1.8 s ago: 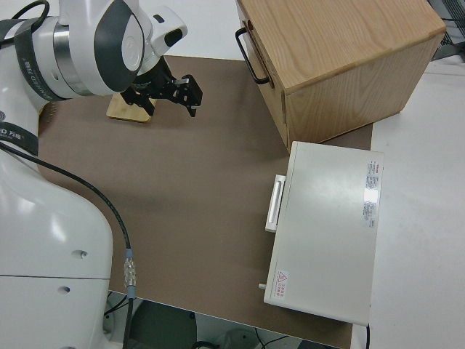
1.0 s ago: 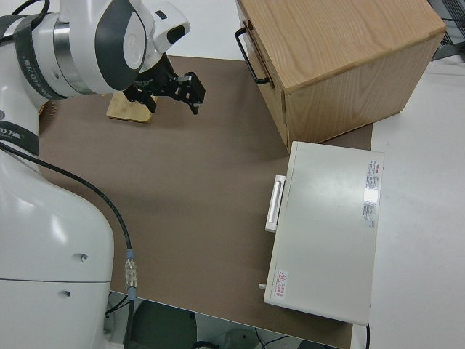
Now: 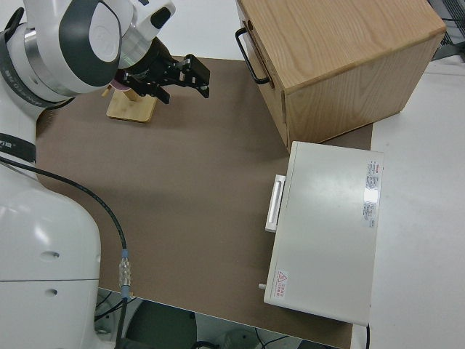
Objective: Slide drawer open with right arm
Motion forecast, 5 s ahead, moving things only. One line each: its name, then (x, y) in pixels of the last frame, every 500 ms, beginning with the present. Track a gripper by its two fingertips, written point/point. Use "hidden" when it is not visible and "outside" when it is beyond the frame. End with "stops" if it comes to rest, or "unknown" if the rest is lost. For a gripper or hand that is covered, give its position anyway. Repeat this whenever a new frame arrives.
wooden drawer with black handle: (310, 48) (310, 48) (310, 48) (310, 48) (310, 48) (310, 48) (310, 48) (310, 48) (292, 55) (265, 64) (238, 74)
robot's right gripper: (207, 94)/(171, 100) (201, 61)/(171, 77) (199, 50)/(183, 74) (213, 49)/(210, 75) (229, 48)/(231, 71) (247, 39)/(248, 63) (248, 35)/(252, 59) (255, 43)/(256, 50) (254, 45)/(255, 49) (221, 58)/(222, 63) (180, 75)/(182, 79)

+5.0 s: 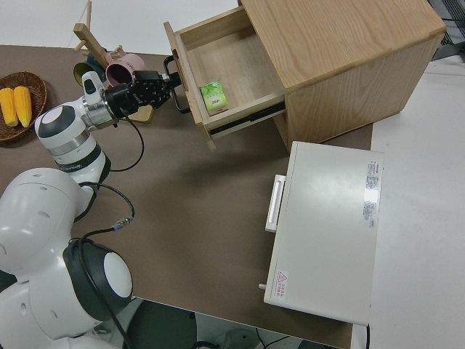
wooden drawer with black handle: (238, 74) (222, 80) (213, 84) stops
small green packet: (214, 97) (197, 104) (187, 108) stops
robot's right gripper: (180, 75)/(182, 79) (152, 86)/(154, 90) (152, 87)/(154, 90) (138, 80)/(146, 92) (131, 77)/(143, 96) (115, 94)/(125, 112) (108, 107)/(104, 122) (126, 111)/(106, 117) (167, 107)/(133, 107) (204, 103)/(164, 101) (224, 102)/(184, 100)

